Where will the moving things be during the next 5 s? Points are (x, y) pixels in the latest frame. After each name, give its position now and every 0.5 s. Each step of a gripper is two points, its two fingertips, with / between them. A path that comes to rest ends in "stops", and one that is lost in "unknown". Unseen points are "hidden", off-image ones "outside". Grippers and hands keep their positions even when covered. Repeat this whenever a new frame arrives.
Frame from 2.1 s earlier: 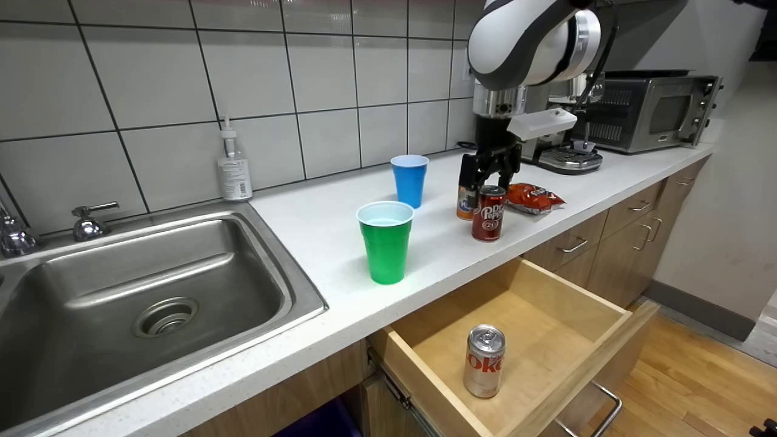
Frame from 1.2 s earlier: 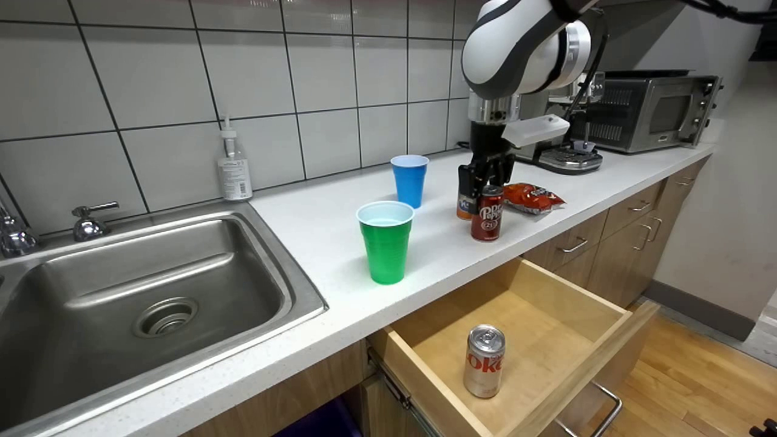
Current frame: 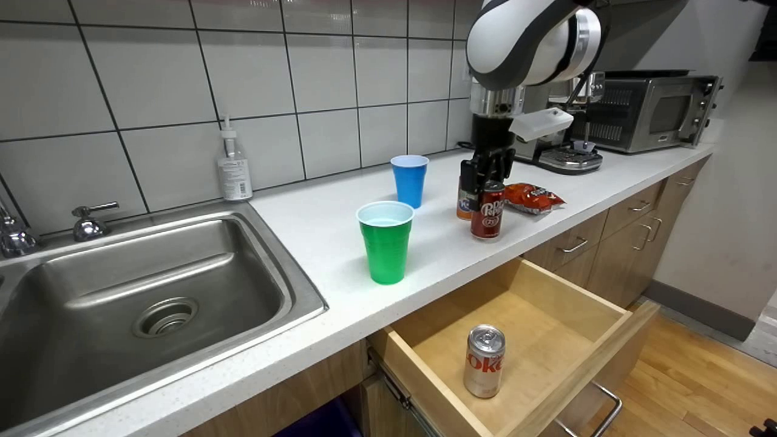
dark red Dr Pepper can: (487, 210) (499, 215) (510, 226) (517, 248) (522, 269) (522, 285) (519, 300) (521, 315) (524, 324) (525, 330) (527, 337)
gripper: (492, 200)/(477, 210) (502, 203)/(487, 214) (512, 214)/(499, 226) (516, 234)/(506, 250) (520, 254)/(512, 273) (520, 270)/(513, 290) (514, 283)/(509, 304) (515, 298)/(512, 321) (518, 310)/(516, 333) (519, 317)/(519, 341) (519, 307)/(518, 343)

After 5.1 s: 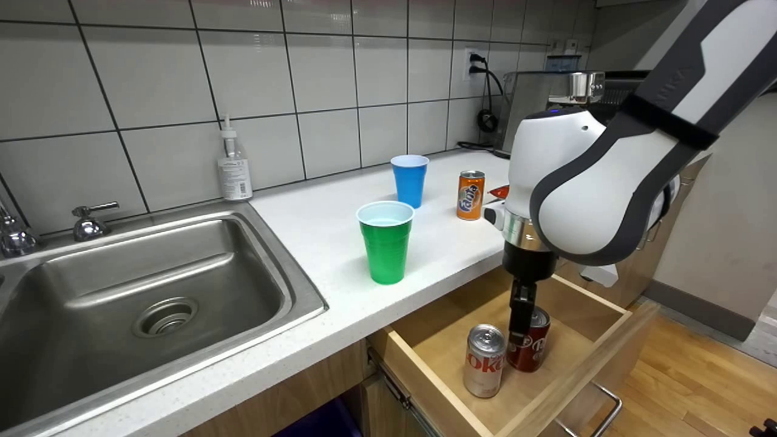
gripper: (518, 305)/(517, 341) (514, 283)/(512, 316) (524, 258)/(521, 290) (539, 221)/(528, 246) (543, 197)/(522, 215) (542, 194)/(520, 212) (545, 196)/(517, 212) (546, 195)/(508, 206) (537, 186)/(497, 193) (526, 180)/(487, 187) (510, 175)/(473, 181)

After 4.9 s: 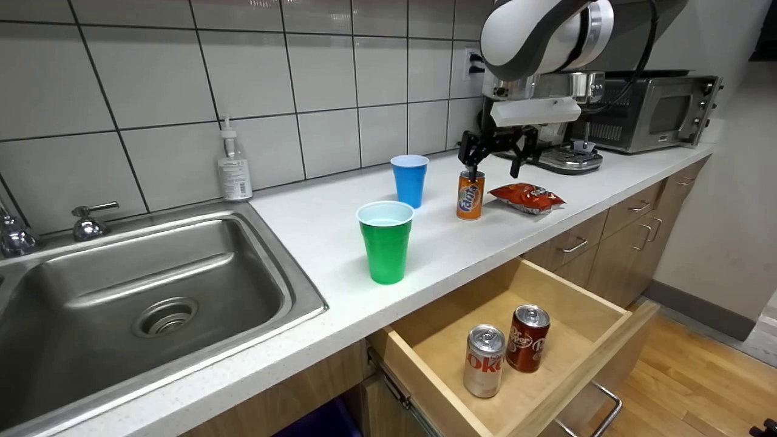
orange Fanta can: (470, 195) (470, 195) (470, 195) (470, 195) (470, 195) (471, 194) (472, 192) (486, 190) (504, 197) (522, 208) (537, 224)
gripper: (512, 176)/(475, 181) (500, 174)/(464, 179) (494, 180)/(458, 185) (492, 182)/(457, 187) (488, 184)/(456, 189) (483, 187)/(459, 191) (486, 184)/(462, 188) (499, 180)/(474, 184) (520, 188)/(494, 191) (538, 199)/(511, 202) (552, 215)/(524, 220)

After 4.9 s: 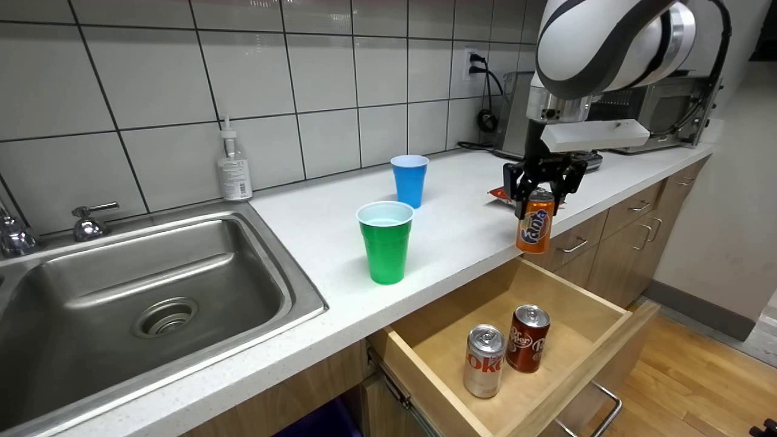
orange Fanta can: (535, 222) (545, 238) (546, 254) (546, 268) (545, 282) (545, 292) (547, 301) (549, 309) stops
gripper: (550, 213)/(522, 218) (560, 228)/(532, 234) (561, 243)/(532, 249) (561, 259)/(531, 265) (560, 272)/(530, 278) (559, 281)/(529, 286) (561, 288)/(531, 293) (563, 296)/(533, 302) (567, 296)/(531, 303) (573, 289)/(528, 296) (574, 273)/(528, 279)

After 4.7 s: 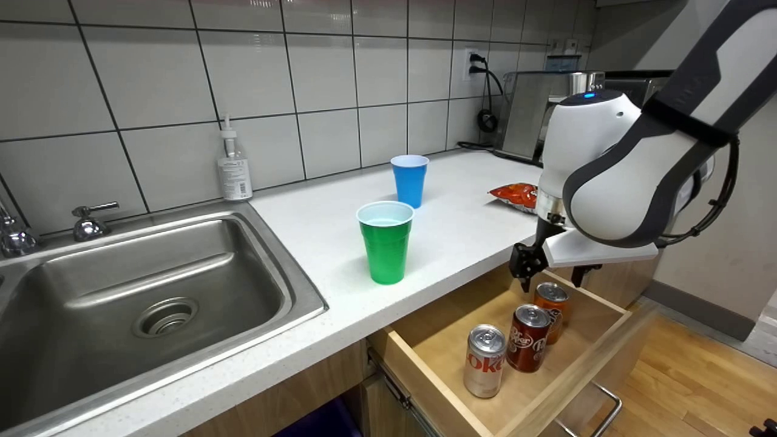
gripper: (573, 283)/(527, 290) (580, 267)/(533, 272) (604, 256)/(555, 263) (617, 243)/(572, 255) (618, 242)/(580, 257) (622, 240)/(585, 256) (623, 240)/(585, 257) (622, 241)/(585, 257) (629, 256)/(592, 276) (654, 275)/(623, 301) (667, 296)/(645, 328)

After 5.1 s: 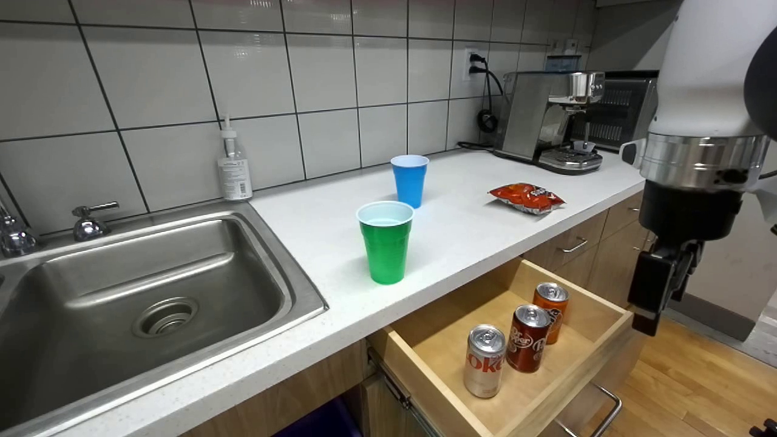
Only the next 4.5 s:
dark red Dr Pepper can: (527, 339) (527, 339) (527, 339) (527, 339) (527, 339) (527, 339) (523, 336) (517, 332) (510, 327) (502, 321)
orange Fanta can: (549, 313) (549, 313) (549, 313) (549, 313) (549, 313) (549, 313) (544, 311) (538, 308) (531, 304) (523, 299)
silver Diet Coke can: (484, 362) (484, 362) (484, 362) (484, 362) (484, 362) (484, 362) (481, 359) (476, 354) (469, 348) (461, 341)
wooden drawer: (515, 357) (515, 357) (515, 357) (515, 357) (515, 357) (515, 357) (511, 355) (506, 351) (500, 346) (492, 341)
gripper: (666, 297)/(645, 330) (668, 318)/(651, 354) (665, 337)/(648, 376) (652, 349)/(636, 389) (640, 358)/(624, 399) (629, 362)/(612, 402) (618, 358)/(600, 397) (609, 356)/(589, 393) (599, 350)/(579, 386) (587, 341)/(565, 375)

